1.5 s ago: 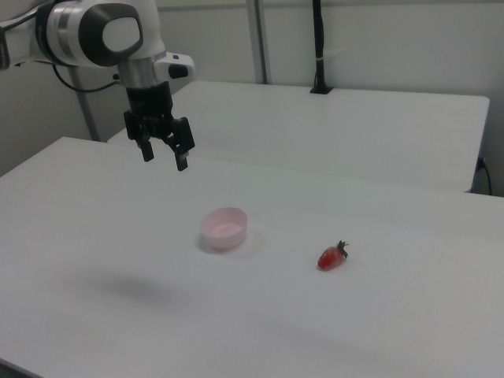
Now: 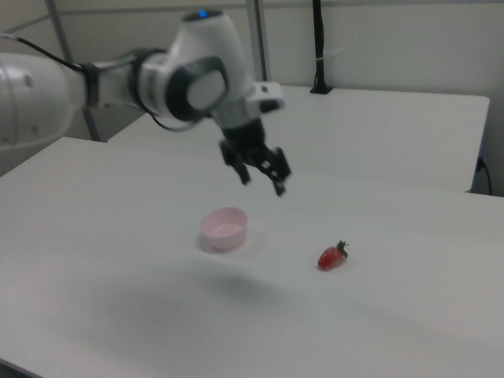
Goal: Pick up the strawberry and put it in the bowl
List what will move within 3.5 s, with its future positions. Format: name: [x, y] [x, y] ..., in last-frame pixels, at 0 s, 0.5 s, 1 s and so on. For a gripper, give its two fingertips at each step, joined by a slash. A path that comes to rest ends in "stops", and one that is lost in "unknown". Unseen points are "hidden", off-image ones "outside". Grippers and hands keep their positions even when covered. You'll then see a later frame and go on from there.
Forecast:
red strawberry: [332, 257] [332, 257] [333, 256] [333, 254] [292, 234] [245, 210] [220, 206] [226, 226]
gripper: [283, 194]/[251, 184] [351, 258]/[320, 245] [351, 267]/[325, 253] [343, 261]/[331, 255] [330, 210]/[318, 204] [238, 189]/[226, 184] [229, 206]/[215, 202] [236, 200]/[212, 189]

